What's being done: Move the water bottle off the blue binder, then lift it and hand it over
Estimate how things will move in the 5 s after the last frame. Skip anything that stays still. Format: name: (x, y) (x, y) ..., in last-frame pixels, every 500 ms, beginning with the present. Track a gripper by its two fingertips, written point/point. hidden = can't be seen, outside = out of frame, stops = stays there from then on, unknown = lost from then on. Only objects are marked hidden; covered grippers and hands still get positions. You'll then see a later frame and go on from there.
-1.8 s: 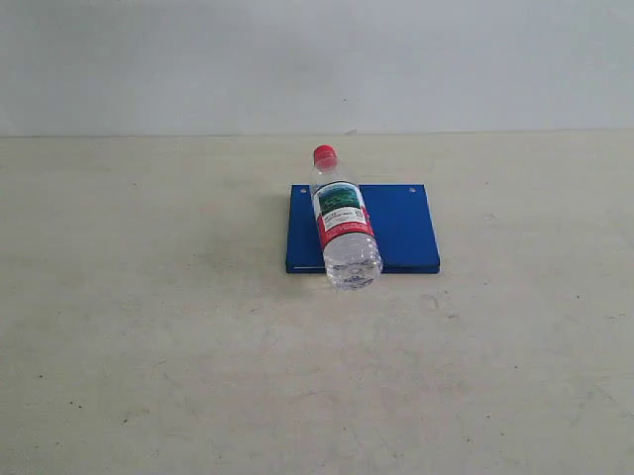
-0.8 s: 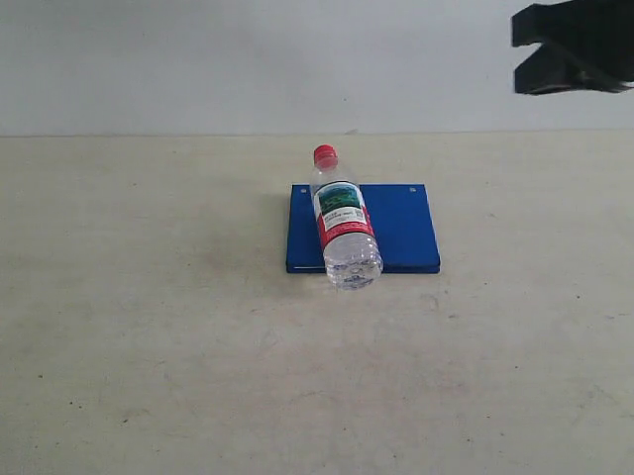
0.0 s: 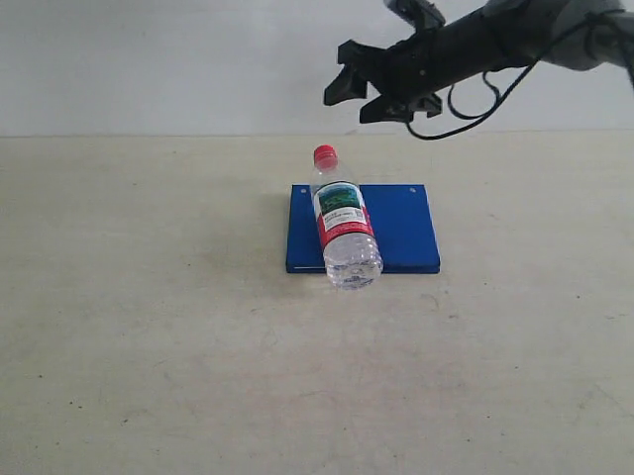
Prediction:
clear water bottle with red cap: (343, 220) (343, 220) (334, 217) (326, 218) (369, 194) (456, 140) (503, 129) (491, 133) stops
robot's right gripper: (328, 98)/(361, 115) (313, 144)/(345, 160) (319, 151)/(341, 162) (319, 157)/(336, 166) (347, 105)/(365, 111) (468, 52)/(488, 50) (516, 39)/(535, 36) (498, 57)/(523, 47) outside outside outside

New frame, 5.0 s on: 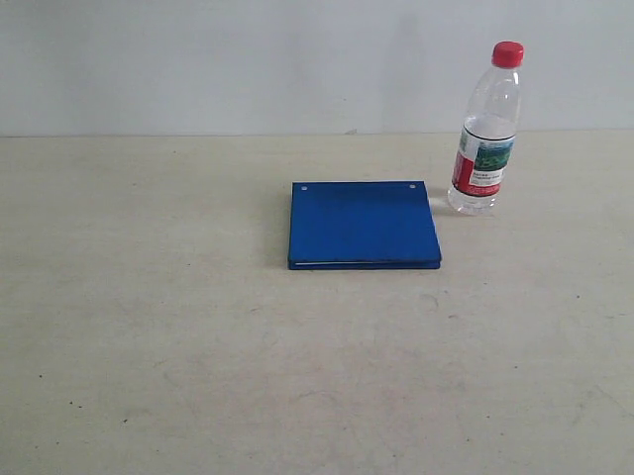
blue binder: (363, 225) (363, 225) (363, 225) (363, 225) (363, 225) (363, 225) (363, 225) (363, 225) (365, 224) (375, 224) (379, 224)
robot's left gripper: outside outside outside outside (92, 152)/(96, 152) (194, 222)/(222, 202) (270, 218)/(291, 194) (269, 219)/(301, 205) (297, 240)/(325, 223) (308, 234)/(314, 231) (288, 235)/(293, 230)
robot's right gripper: outside outside outside outside (503, 290)/(567, 301) (356, 219)/(396, 241) (380, 193)/(422, 212) (387, 191)/(430, 211) (389, 193)/(433, 212) (389, 193)/(433, 213) (394, 223)/(440, 234)

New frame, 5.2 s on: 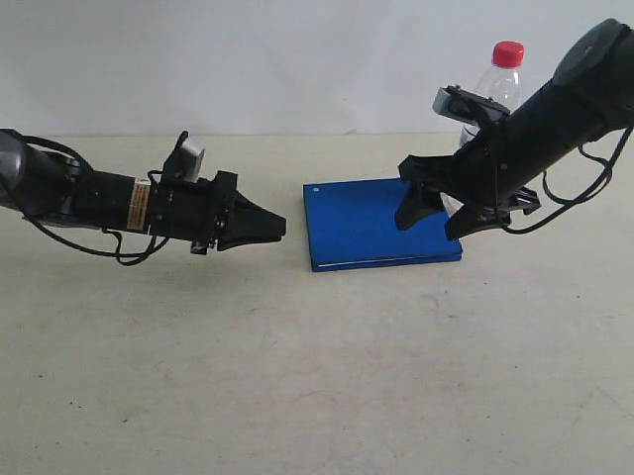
clear water bottle with red cap: (488, 134) (488, 134) (488, 134) (497, 133) (502, 133) stops
blue binder: (379, 224) (379, 224) (379, 224) (394, 224) (404, 224) (404, 224) (404, 224) (391, 226) (369, 230) stops
robot's left gripper: (281, 232)/(285, 227) (257, 218)/(259, 213) (303, 228)/(315, 221) (328, 212)/(344, 192) (337, 208)/(338, 206) (311, 217)/(328, 207) (310, 216)/(328, 206) (313, 198)/(331, 189) (311, 196)/(329, 188) (285, 187)/(301, 178) (278, 165)/(283, 163)
robot's right gripper: (398, 223)/(443, 233) (398, 223)/(444, 233) (401, 225)/(447, 235) (408, 212)/(455, 225) (411, 213)/(459, 225) (474, 232)/(524, 248) (486, 234)/(531, 244) (468, 239)/(508, 248) (419, 232)/(442, 249) (424, 207)/(453, 226) (370, 198)/(372, 198)

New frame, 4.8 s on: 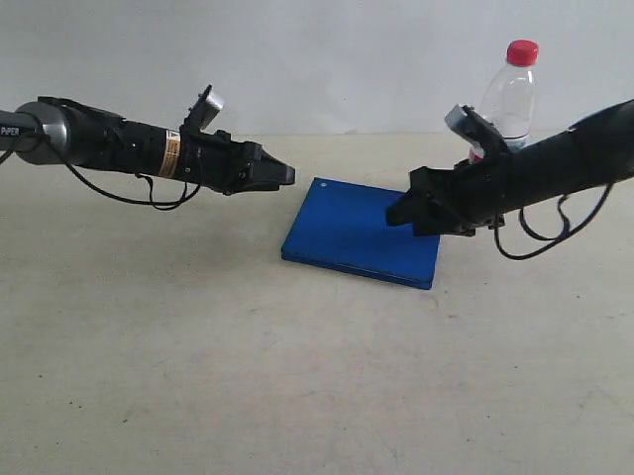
blue binder: (366, 233) (366, 233) (366, 233) (346, 327) (338, 363) (338, 363) (329, 343) (317, 314) (317, 314) (314, 312) (307, 291)
robot's left gripper: (278, 182)/(292, 175) (272, 156)/(273, 156) (273, 158)/(274, 157) (250, 141)/(251, 140) (241, 123)/(242, 122) (247, 131)/(248, 130) (298, 162)/(299, 161) (291, 171)/(292, 170) (287, 199)/(288, 197) (274, 197)/(276, 196) (276, 220)/(277, 219)
robot's right gripper: (385, 219)/(409, 228) (381, 139)/(382, 139) (368, 182)/(369, 182) (329, 272)/(329, 272) (329, 222)/(329, 222) outside (378, 397)/(378, 397) (419, 324)/(419, 324) (380, 338)/(380, 338) (381, 363)/(381, 363) (389, 294)/(389, 294)

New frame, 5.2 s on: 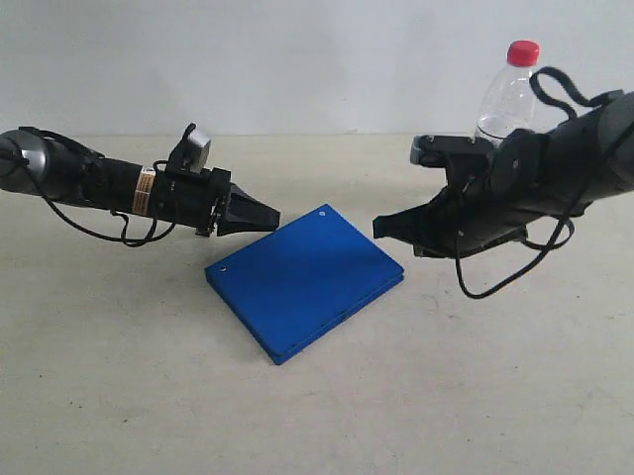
blue binder: (304, 281) (304, 281) (302, 274) (299, 261) (299, 261) (294, 260) (281, 258) (271, 257) (272, 253) stops
robot's left gripper: (277, 224)/(278, 223) (258, 219)/(259, 217) (255, 224)/(255, 222) (250, 235)/(251, 233) (228, 233)/(231, 227) (221, 233)/(231, 216) (226, 233)/(233, 214) (226, 233)/(233, 213) (226, 232)/(233, 210) (222, 231)/(229, 211) (195, 221)/(201, 201)
robot's right gripper: (416, 248)/(416, 248) (396, 276)/(396, 276) (396, 260)/(396, 260) (370, 210)/(383, 211) (346, 267)/(388, 284) (332, 272)/(371, 294) (279, 259)/(313, 282) (279, 240)/(312, 262) (302, 224)/(316, 235) (309, 225)/(313, 227) (295, 232)/(297, 233)

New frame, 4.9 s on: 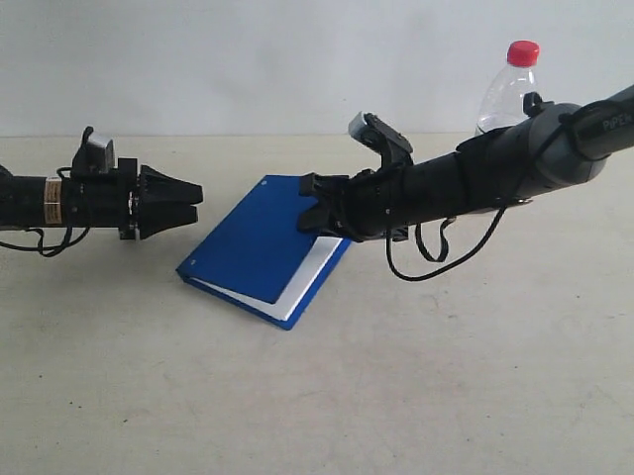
blue binder: (269, 249) (273, 248) (280, 242) (278, 240) (267, 236) (255, 234) (262, 237) (263, 234) (265, 232) (247, 214) (224, 184)
robot's left gripper: (195, 219)/(201, 199) (196, 224)/(202, 211) (239, 236)/(246, 227) (246, 236)/(250, 231) (227, 229)/(231, 224) (218, 228)/(222, 223) (227, 230)/(231, 225) (230, 232)/(235, 226) (234, 227)/(242, 220) (221, 203)/(227, 198) (197, 160)/(202, 158)
robot's right gripper: (301, 230)/(305, 232) (311, 225)/(311, 225) (314, 221)/(315, 221) (326, 226)/(326, 227) (318, 241)/(345, 247) (323, 246)/(352, 257) (312, 234)/(337, 252) (291, 231)/(307, 239) (292, 229)/(306, 237) (310, 225)/(328, 239) (366, 245)/(367, 245)

